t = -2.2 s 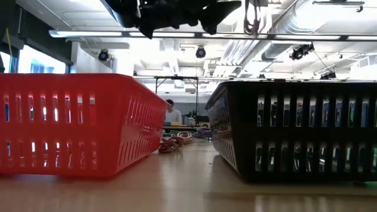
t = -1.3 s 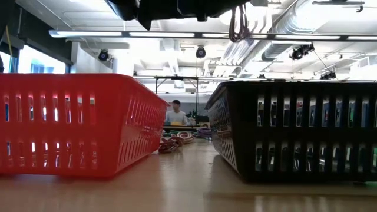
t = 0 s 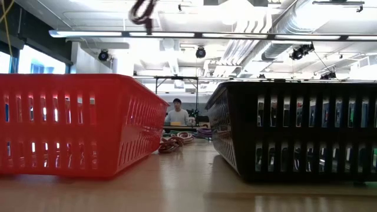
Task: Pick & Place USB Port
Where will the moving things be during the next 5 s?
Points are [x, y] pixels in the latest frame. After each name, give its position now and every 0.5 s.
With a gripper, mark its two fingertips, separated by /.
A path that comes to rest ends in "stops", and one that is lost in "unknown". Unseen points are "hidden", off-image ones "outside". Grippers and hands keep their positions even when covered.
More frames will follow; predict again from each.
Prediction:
pink coiled USB cable: [147, 5] [117, 21] [111, 45] [115, 74] [123, 102] [127, 113] stops
robot's left gripper: outside [142, 19]/[143, 18] [132, 54]/[133, 52] [131, 92]/[133, 90] [119, 107]/[128, 100] [137, 54]/[150, 37] [163, 19]/[172, 15] [128, 82]/[138, 83] [143, 110]/[154, 108] [150, 134]/[162, 132] [154, 137]/[155, 137]

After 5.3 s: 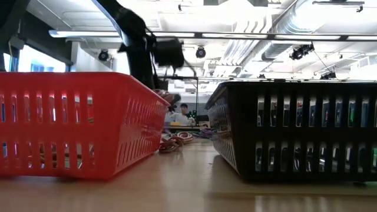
purple coiled cable: hidden hidden hidden hidden hidden hidden hidden hidden hidden [264, 15] [274, 35]
robot's left gripper: [150, 129]/[151, 129] [182, 34]/[183, 34] outside outside outside outside outside outside outside outside outside/[178, 7]
robot's right gripper: outside outside outside outside outside outside outside outside outside outside [244, 28]/[244, 30]

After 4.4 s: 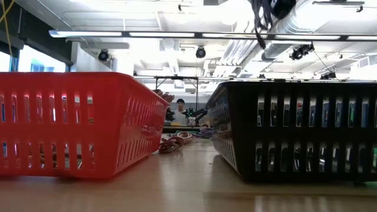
purple coiled cable: [261, 11] [274, 31] [274, 54] [283, 99] [291, 143] [292, 154] stops
robot's left gripper: outside outside/[181, 2] outside/[176, 10] outside/[176, 10] outside/[177, 11] outside/[173, 10] outside/[176, 10] stops
robot's right gripper: outside [247, 18]/[247, 20] [248, 56]/[248, 58] [246, 53]/[249, 70] [254, 46]/[255, 71] outside [251, 41]/[249, 45] [264, 87]/[263, 90] [266, 116]/[265, 117] [260, 126]/[259, 127] [257, 126]/[257, 126]

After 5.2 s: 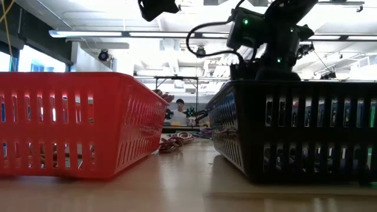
light grey coiled USB cable: hidden hidden hidden hidden hidden [292, 5] [291, 6] [289, 7] [279, 7] [265, 7] [245, 7]
robot's left gripper: outside/[177, 9] outside/[177, 9] outside/[177, 9] outside/[177, 9] outside/[178, 9] [186, 8]/[198, 18] [240, 10]/outside outside outside outside outside
robot's right gripper: [257, 131]/[257, 131] [257, 136]/[256, 134] [258, 138]/[257, 137] [259, 137]/[258, 137] [263, 116]/[263, 116] [271, 23]/[271, 23] outside outside outside outside outside

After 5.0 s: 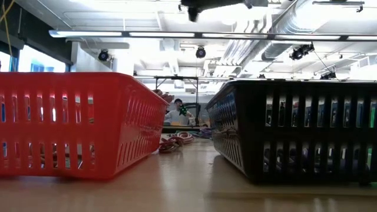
light grey coiled USB cable: [252, 7] [147, 11] [54, 15] [12, 13] hidden hidden hidden [3, 41] hidden hidden hidden
robot's left gripper: outside outside [60, 12]/[60, 12] outside outside outside outside outside [14, 48]/[14, 42] [121, 34]/[125, 38] [175, 63]/[177, 63]
robot's right gripper: outside outside outside outside outside/[255, 1] outside outside outside outside outside outside/[263, 3]

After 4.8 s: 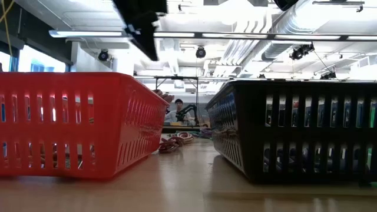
green coiled cable: [185, 135] [185, 135] [185, 135] [185, 135] [186, 135] [186, 124] [184, 51] hidden hidden hidden hidden
robot's left gripper: [151, 59]/[155, 60] [187, 87]/[186, 89] [197, 114]/[196, 117] [192, 132]/[191, 135] [190, 138]/[189, 140] [187, 134]/[187, 134] [189, 63]/[189, 63] outside outside outside outside
robot's right gripper: outside outside/[264, 5] [271, 0]/[264, 6] [273, 4]/[266, 10] [274, 5]/[267, 11] outside/[264, 5] outside outside outside outside outside

